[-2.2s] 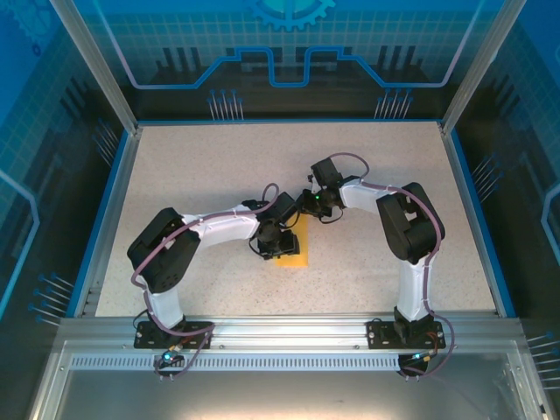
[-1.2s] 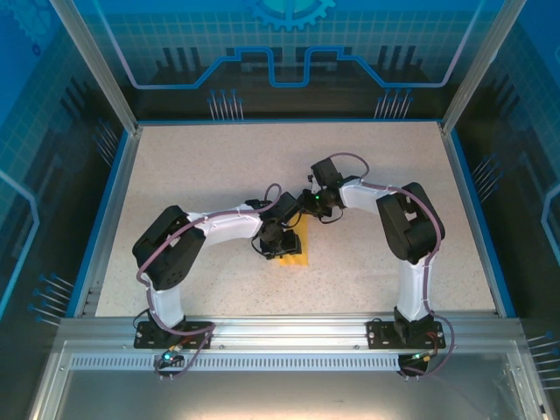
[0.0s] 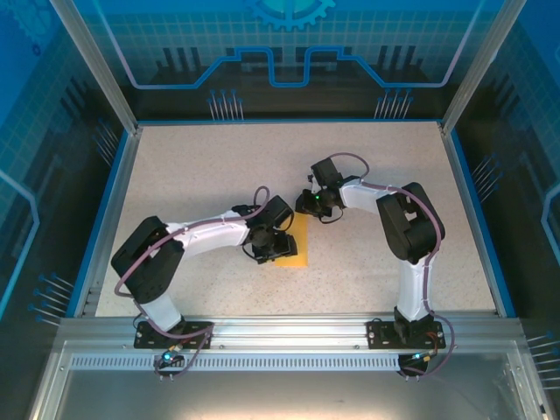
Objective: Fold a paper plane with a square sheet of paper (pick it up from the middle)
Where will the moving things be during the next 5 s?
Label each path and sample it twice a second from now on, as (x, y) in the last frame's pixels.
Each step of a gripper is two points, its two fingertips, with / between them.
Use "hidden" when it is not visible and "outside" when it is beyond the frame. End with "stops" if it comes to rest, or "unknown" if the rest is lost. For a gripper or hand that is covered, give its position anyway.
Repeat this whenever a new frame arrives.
yellow folded paper: (291, 238) (290, 238) (290, 238) (290, 238) (290, 238) (290, 238) (290, 238) (289, 238) (287, 236) (274, 223) (257, 208)
robot's left gripper: (273, 259)/(291, 255) (269, 242)/(286, 235) (265, 253)/(282, 243) (266, 259)/(285, 248) (271, 265)/(290, 253) (272, 266)/(292, 255) (279, 260)/(294, 251) (283, 255)/(289, 251) (280, 252)/(281, 251) (268, 248)/(269, 247) (259, 222)/(260, 222)
robot's right gripper: (298, 211)/(304, 213) (296, 205)/(306, 207) (293, 214)/(304, 214) (294, 217)/(305, 217) (295, 216)/(305, 217) (295, 216)/(305, 217) (295, 216)/(305, 217) (295, 216)/(305, 217) (292, 202)/(302, 203) (291, 213)/(299, 213) (294, 198)/(303, 198)

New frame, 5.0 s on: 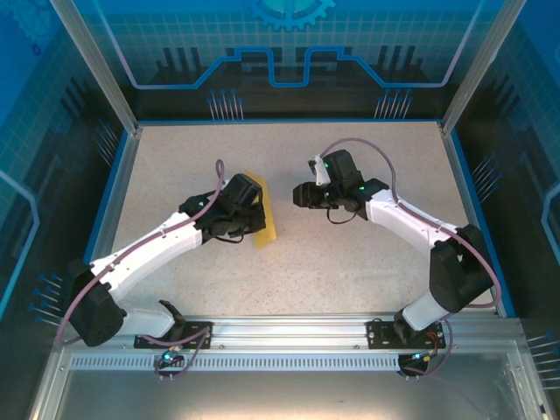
yellow folded paper: (257, 208) (257, 222) (267, 230) (271, 233) stops
robot's left gripper: (259, 222)/(259, 222) (270, 239)/(270, 239) (276, 239)/(277, 239) (267, 247)/(267, 247) (264, 248)/(267, 248) (270, 241)/(282, 238) (274, 239)/(287, 234) (274, 240)/(283, 235) stops
robot's right gripper: (294, 198)/(303, 198) (295, 205)/(305, 206) (294, 210)/(302, 210) (284, 221)/(290, 221) (279, 225)/(283, 226) (278, 227)/(283, 227) (279, 225)/(285, 226) (292, 223)/(299, 224) (289, 240)/(298, 240) (288, 246)/(296, 246) (289, 243)/(290, 243)

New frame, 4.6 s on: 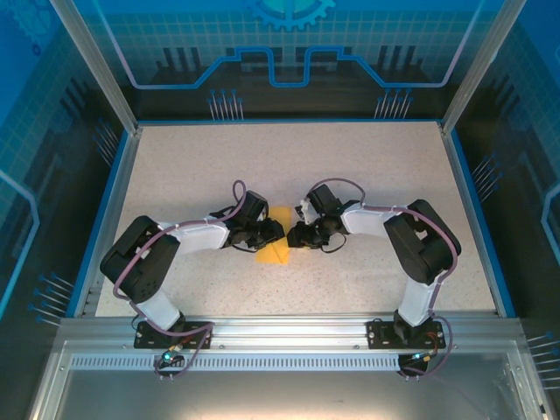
robot's right gripper: (288, 245)/(296, 246) (289, 242)/(290, 242) (288, 238)/(289, 238) (286, 237)/(287, 237) (284, 235)/(286, 235) (283, 235)/(284, 235) (281, 233)/(282, 233) (279, 232)/(282, 232) (279, 232)/(287, 232) (281, 234)/(284, 234) (281, 235)/(282, 235)

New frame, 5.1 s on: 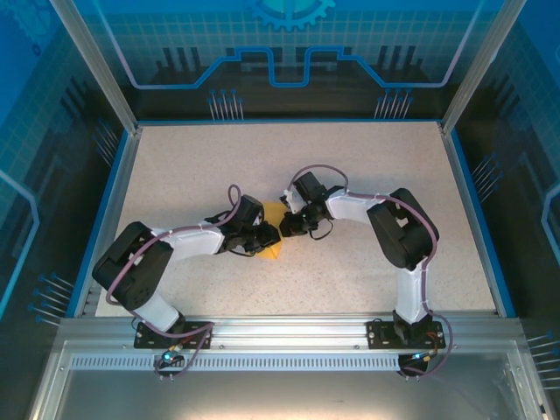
robot's left gripper: (273, 242)/(278, 240) (271, 246)/(277, 243) (267, 249)/(278, 243) (266, 251)/(273, 247) (266, 253)/(269, 251) (265, 253)/(269, 251) (259, 248)/(262, 247) stops
robot's right gripper: (281, 235)/(282, 235) (279, 232)/(281, 232) (280, 233)/(282, 233) (278, 231)/(280, 231) (277, 230)/(278, 230) (277, 229)/(279, 229) (277, 230)/(279, 230) (276, 227)/(277, 227) (275, 228)/(276, 227) (272, 230)/(274, 230) (270, 227)/(272, 227)

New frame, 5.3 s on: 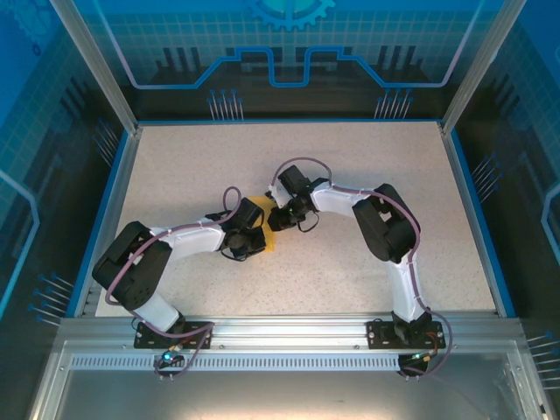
robot's left gripper: (258, 249)/(259, 249) (258, 249)/(259, 249) (261, 238)/(264, 237) (269, 233)/(270, 232) (269, 237)/(269, 237) (270, 239)/(271, 238) (271, 240)/(273, 239) stops
robot's right gripper: (271, 229)/(272, 228) (271, 229)/(273, 228) (272, 228)/(273, 227) (272, 228)/(273, 227) (273, 226)/(275, 226) (273, 226)/(275, 226) (273, 226)/(275, 226) (273, 226)/(275, 226) (273, 226)/(275, 226) (275, 214)/(282, 213) (279, 218)/(280, 218)

